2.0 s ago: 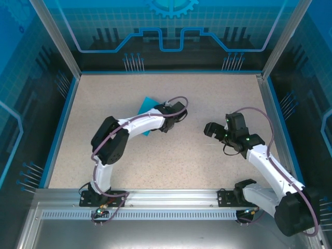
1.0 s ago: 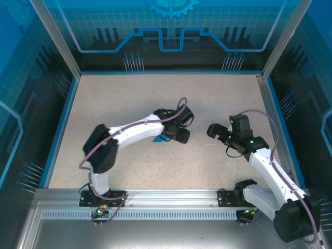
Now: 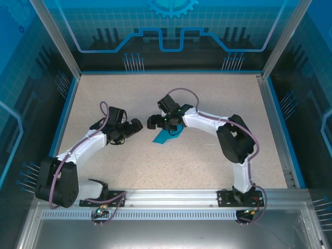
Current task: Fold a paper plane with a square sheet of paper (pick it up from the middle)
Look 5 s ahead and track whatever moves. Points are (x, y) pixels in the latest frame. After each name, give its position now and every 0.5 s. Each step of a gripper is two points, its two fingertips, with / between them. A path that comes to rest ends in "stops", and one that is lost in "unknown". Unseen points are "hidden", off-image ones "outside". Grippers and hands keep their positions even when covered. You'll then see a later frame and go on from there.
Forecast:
blue folded paper: (170, 129) (170, 133) (181, 137) (181, 136) (181, 136) (181, 136) (181, 136) stops
robot's left gripper: (125, 137)/(139, 127) (128, 137)/(141, 127) (137, 136)/(150, 128) (166, 134)/(174, 130) (173, 133)/(180, 130) (174, 132)/(180, 129) (175, 134)/(181, 131) (175, 137)/(181, 134) (175, 137)/(181, 135) (168, 135)/(173, 133) (165, 144)/(169, 142)
robot's right gripper: (150, 126)/(164, 127) (153, 136)/(167, 135) (168, 140)/(181, 137) (187, 142)/(200, 146) (188, 149)/(193, 152) (187, 150)/(190, 152) (189, 150)/(190, 151) (186, 147)/(187, 147) (182, 144)/(183, 144) (179, 141)/(179, 141) (176, 138)/(177, 139)

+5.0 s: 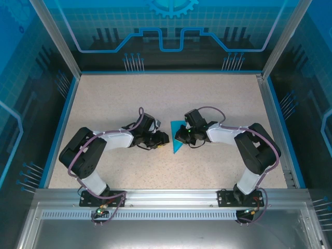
robot's left gripper: (165, 144)/(169, 142) (171, 142)/(173, 141) (172, 144)/(174, 143) (173, 146)/(175, 145) (174, 148)/(175, 147) (175, 149)/(176, 149) stops

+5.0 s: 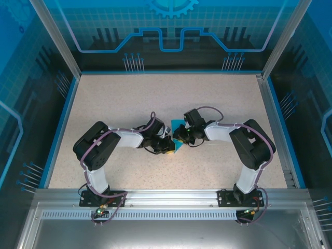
robot's right gripper: (174, 137)/(177, 139) (180, 134)/(184, 137) (179, 141)/(181, 142) (178, 141)/(180, 142) (178, 142)/(180, 143) (177, 141)/(179, 142) (177, 141)/(179, 142) (177, 141)/(179, 142) (177, 140)/(179, 141) (179, 138)/(181, 139) (180, 140)/(182, 140)

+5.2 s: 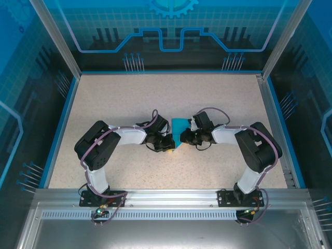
robot's right gripper: (180, 140)/(182, 140) (180, 139)/(182, 139) (183, 135)/(185, 135) (189, 125)/(191, 126) (179, 139)/(179, 139) (177, 143)/(177, 143) (181, 135)/(181, 135) (188, 125)/(189, 125) (180, 139)/(180, 139) stops

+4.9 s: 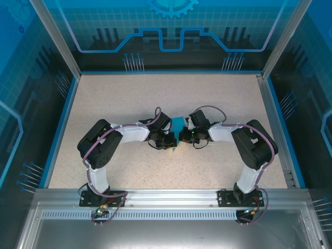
blue folded paper: (177, 131) (176, 131) (174, 132) (174, 133) (175, 134) (180, 136) (185, 138) stops
robot's left gripper: (174, 147)/(176, 147) (174, 149)/(176, 149) (175, 154)/(176, 154) (168, 149)/(171, 149) (154, 141)/(162, 139) (149, 137)/(161, 133) (162, 137)/(171, 135) (180, 137)/(182, 137) (179, 136)/(181, 136) stops
robot's right gripper: (180, 139)/(180, 139) (179, 139)/(180, 139) (179, 139)/(179, 139) (177, 142)/(177, 143) (173, 125)/(176, 126) (179, 129)/(182, 130) (189, 128)/(198, 133) (191, 136)/(201, 142) (183, 138)/(189, 143) (183, 139)/(186, 141) (183, 141)/(185, 143)

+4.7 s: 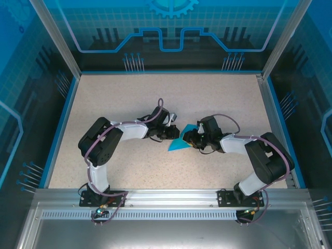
robot's left gripper: (178, 136)/(179, 136) (177, 136)/(179, 136) (166, 135)/(174, 135) (172, 137)/(178, 143) (177, 140)/(181, 146) (178, 146)/(181, 151) (178, 144)/(181, 149) (179, 145)/(180, 147) (181, 142)/(182, 143) stops
robot's right gripper: (183, 139)/(186, 141) (185, 143)/(186, 144) (187, 142)/(187, 142) (186, 139)/(187, 140) (184, 139)/(187, 142) (185, 141)/(188, 143) (187, 140)/(188, 141) (188, 136)/(192, 141) (193, 134)/(199, 140) (188, 139)/(194, 142) (185, 137)/(191, 140)

